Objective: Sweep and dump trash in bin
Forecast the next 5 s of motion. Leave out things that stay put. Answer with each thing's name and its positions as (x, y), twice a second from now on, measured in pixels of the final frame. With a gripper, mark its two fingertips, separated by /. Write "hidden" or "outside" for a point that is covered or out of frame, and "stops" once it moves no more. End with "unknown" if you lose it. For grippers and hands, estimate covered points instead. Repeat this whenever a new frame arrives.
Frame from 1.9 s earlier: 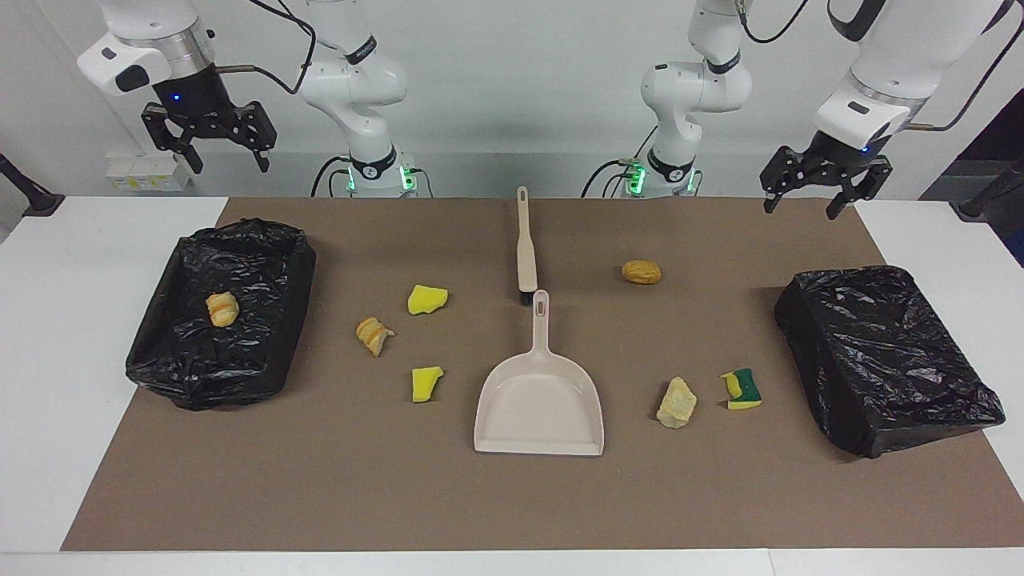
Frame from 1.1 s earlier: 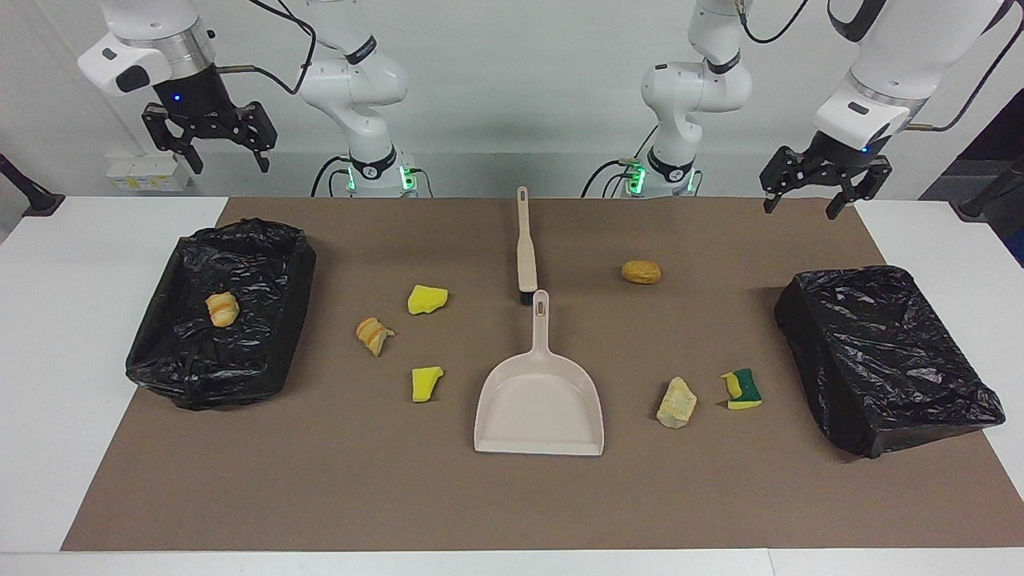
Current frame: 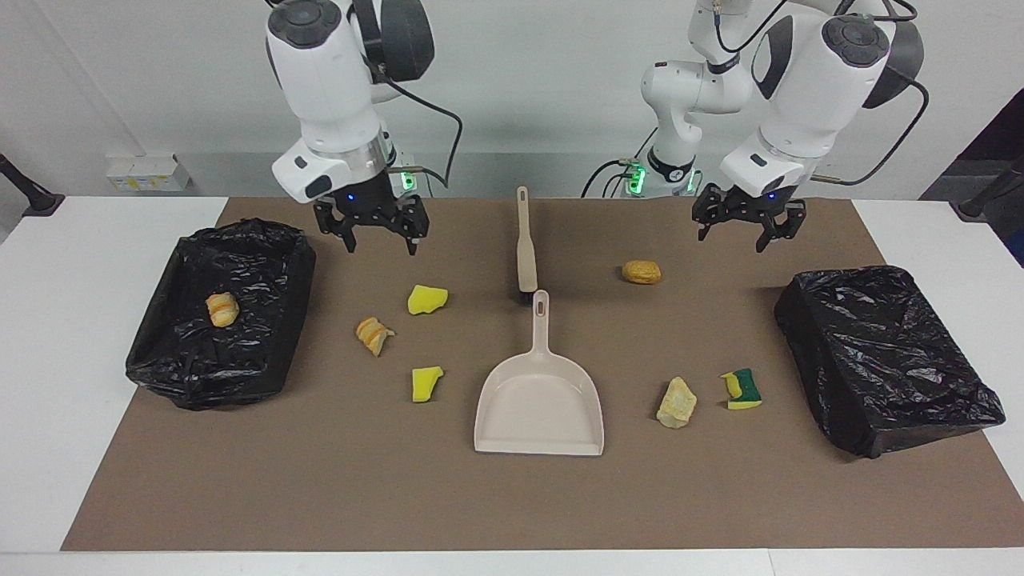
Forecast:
beige dustpan: (539, 394) (539, 394) (539, 394) (539, 394) (539, 394) (536, 394) (513, 389) (471, 374) (453, 357) (455, 355) (469, 358)
robot's left gripper: (705, 238)/(759, 248) (669, 241)/(720, 254) (648, 263)/(696, 276) (626, 247)/(671, 261) (583, 216)/(621, 230) (539, 213)/(576, 226) (514, 215)/(549, 228) (504, 216)/(540, 229) (498, 218)/(535, 229) stops
robot's right gripper: (353, 247)/(408, 249) (456, 311)/(508, 319) (489, 319)/(537, 326) (511, 318)/(558, 323) (523, 325)/(567, 327) (537, 330)/(553, 331) (497, 327)/(512, 325) (412, 308)/(426, 298) (376, 328)/(383, 314) (384, 353)/(386, 338) (398, 355)/(401, 341)

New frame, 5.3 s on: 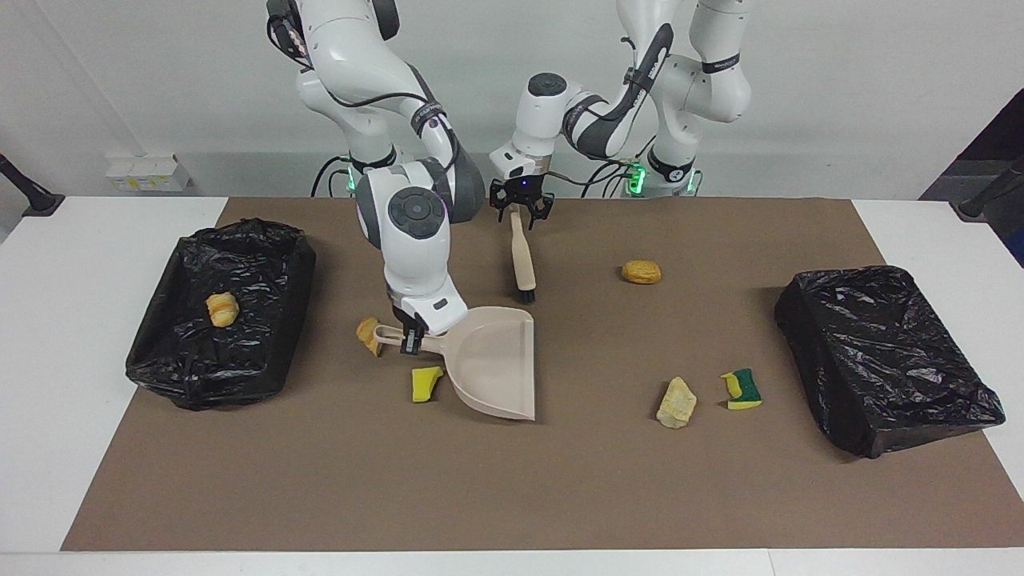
beige dustpan: (478, 358) (478, 361) (481, 358) (485, 355) (488, 352) (494, 346) stops
beige hand brush: (522, 250) (520, 251) (528, 259) (592, 272) (674, 290) (741, 311) (733, 342) (674, 352) (625, 340) (639, 342) (636, 355)
green and yellow sponge: (742, 389) (742, 389) (742, 389) (742, 389) (742, 389) (742, 389) (729, 394) (662, 408) (611, 398) (601, 395) (598, 392)
pale yellow chunk: (677, 403) (677, 403) (677, 403) (677, 403) (677, 403) (677, 403) (677, 403) (623, 411) (581, 406) (571, 403) (570, 402)
robot's left gripper: (499, 221)/(527, 229) (502, 222)/(522, 226) (519, 229)/(529, 231) (575, 236)/(587, 234) (649, 255)/(659, 252) (716, 280)/(726, 276) (710, 313)/(721, 311) (663, 320)/(674, 320) (606, 302)/(618, 304) (641, 294)/(654, 296) (653, 331)/(665, 335)
robot's right gripper: (414, 351)/(416, 337) (413, 351)/(416, 337) (421, 348)/(424, 334) (423, 347)/(425, 333) (424, 346)/(426, 332) (433, 343)/(435, 329) stops

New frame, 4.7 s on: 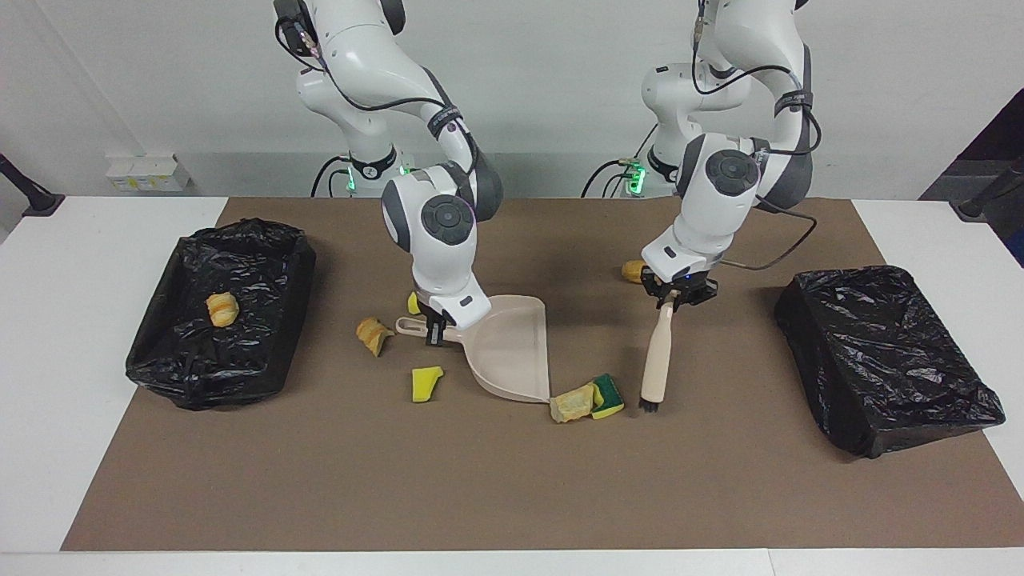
beige hand brush: (659, 349) (620, 360) (572, 334) (540, 307) (590, 296) (641, 276) (672, 252) (653, 239) (620, 257) (597, 288) (552, 296)
green and yellow sponge: (606, 397) (591, 389) (543, 355) (501, 326) (506, 330) (506, 330) (506, 330) (506, 330) (506, 330) (504, 330) (495, 330)
pale yellow chunk: (573, 403) (567, 402) (540, 387) (510, 371) stops
brown oval bread roll: (642, 272) hidden hidden (642, 272) (642, 272) (642, 272) (642, 272) (642, 272) (626, 292) (589, 324) (538, 340)
robot's left gripper: (661, 309)/(674, 312) (633, 329)/(645, 333) (582, 297)/(593, 302) (556, 272)/(567, 277) (599, 255)/(611, 258) (623, 247)/(634, 243) (644, 237)/(650, 227) (610, 220)/(614, 211) (589, 250)/(594, 242) (573, 266)/(582, 262) (528, 269)/(539, 268)

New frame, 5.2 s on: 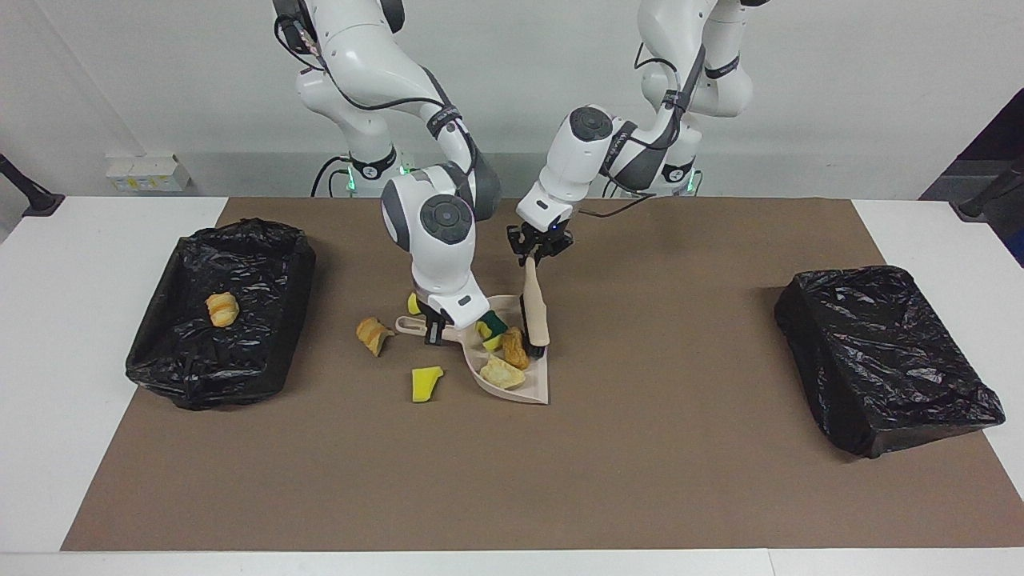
beige dustpan: (496, 346) (493, 345) (487, 344) (384, 327) (250, 312) (171, 304) (177, 294) (188, 290) (181, 289) (175, 278) (225, 273)
beige hand brush: (533, 299) (557, 302) (585, 302) (564, 263) (549, 242) stops
green and yellow sponge: (491, 330) (492, 330) (490, 328) (389, 307) (262, 291) (185, 284) (195, 276) (217, 276) (238, 282) (256, 280) hidden
pale yellow chunk: (501, 373) (500, 372) (495, 370) (380, 353) (242, 336) (174, 328) (200, 322) (211, 319) (217, 322) (240, 322) (241, 323)
brown oval bread roll: (515, 347) (516, 347) (518, 346) (411, 327) (279, 313) (209, 307) (235, 296) (271, 291) (272, 293) (274, 290) hidden
robot's left gripper: (522, 265)/(533, 266) (557, 269)/(568, 268) (570, 264)/(582, 263) (547, 224)/(557, 223) (531, 211)/(541, 210) (529, 217)/(539, 217) (538, 228)/(567, 222) (593, 240)/(634, 232) (648, 242)/(693, 240) (720, 229)/(768, 235) (745, 224)/(796, 229)
robot's right gripper: (434, 340)/(436, 327) (434, 340)/(436, 327) (424, 336)/(427, 322) (318, 317)/(324, 302) (156, 290)/(166, 276) (71, 281)/(80, 266) (91, 278)/(97, 263) (99, 268)/(105, 254) (108, 265)/(115, 251) (90, 244)/(97, 229) (91, 209)/(101, 195)

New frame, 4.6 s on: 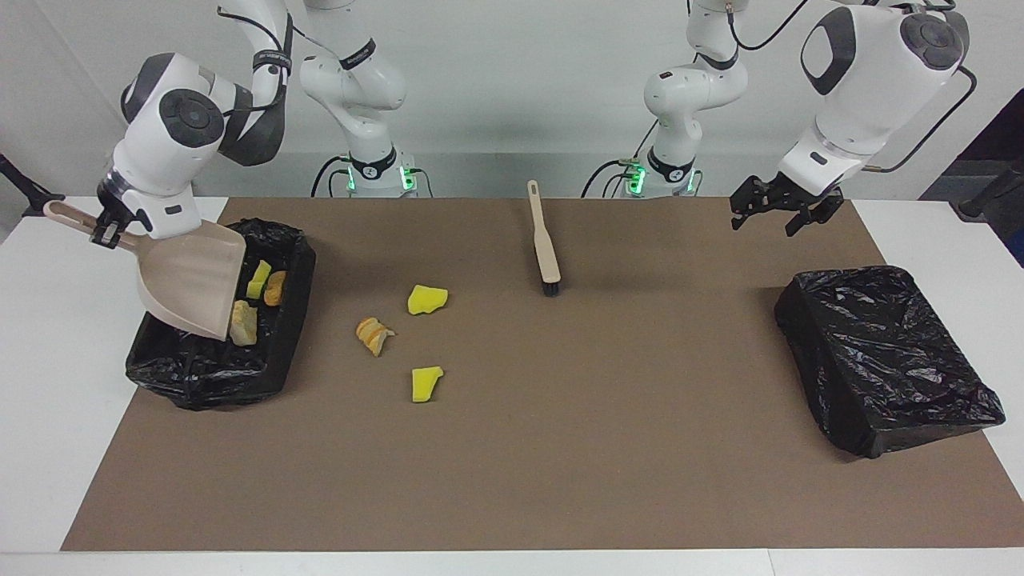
beige dustpan: (176, 274) (242, 273) (322, 292) (424, 343) (509, 360) (539, 360) stops
robot's left gripper: (737, 226)/(787, 232) (753, 219)/(806, 224) (765, 203)/(819, 208) (766, 201)/(822, 206) (774, 211)/(831, 216) stops
robot's right gripper: (95, 240)/(103, 225) (105, 197)/(117, 184) (266, 226)/(282, 218) (389, 277)/(405, 273) (493, 298)/(508, 297) (527, 293)/(542, 292) (528, 303)/(542, 303) (535, 302)/(549, 301) (522, 284)/(565, 281) (524, 218)/(564, 213) (515, 197)/(551, 191)

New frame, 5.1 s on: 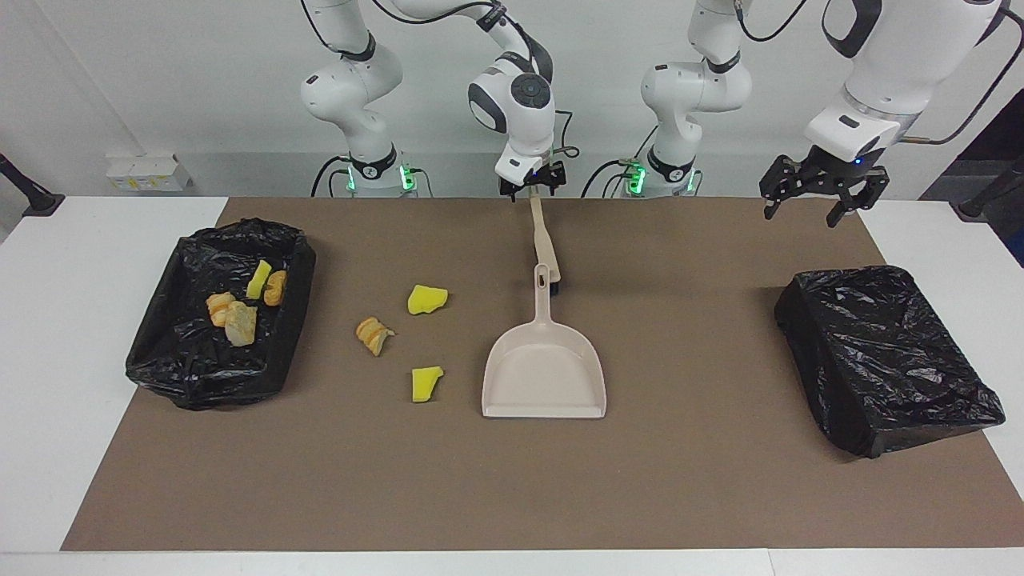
beige dustpan: (542, 362) (542, 362) (542, 362) (541, 363) (541, 363) (541, 363) (541, 363) (537, 363) (544, 366) (574, 380) (582, 376)
beige hand brush: (544, 242) (544, 242) (545, 242) (511, 213) (435, 223) (361, 287) (357, 323) (386, 329) (396, 331) (391, 340) (416, 338)
small croissant: (374, 334) (374, 334) (374, 334) (374, 334) (374, 334) (374, 334) (374, 334) (399, 336) (416, 334) (417, 334) (432, 327)
yellow sponge wedge: (426, 382) (426, 382) (426, 382) (426, 382) (426, 382) (426, 382) (426, 382) (426, 382) (426, 382) (426, 382) (448, 374)
robot's left gripper: (773, 215)/(831, 222) (772, 217)/(830, 223) (749, 260)/(805, 268) (693, 299)/(746, 310) (616, 312)/(664, 316) (525, 300)/(568, 302) (496, 307)/(537, 304) (507, 306)/(535, 304) (523, 308)/(538, 307) (583, 317)/(598, 319) (622, 320)/(635, 329)
robot's right gripper: (515, 200)/(550, 194) (522, 204)/(546, 200) (534, 204)/(544, 202) (504, 169)/(515, 167) (435, 167)/(447, 167) (335, 232)/(348, 232) (354, 274)/(366, 274) (378, 278)/(390, 278) (389, 273)/(401, 272) (349, 284)/(362, 281) (389, 292)/(401, 289)

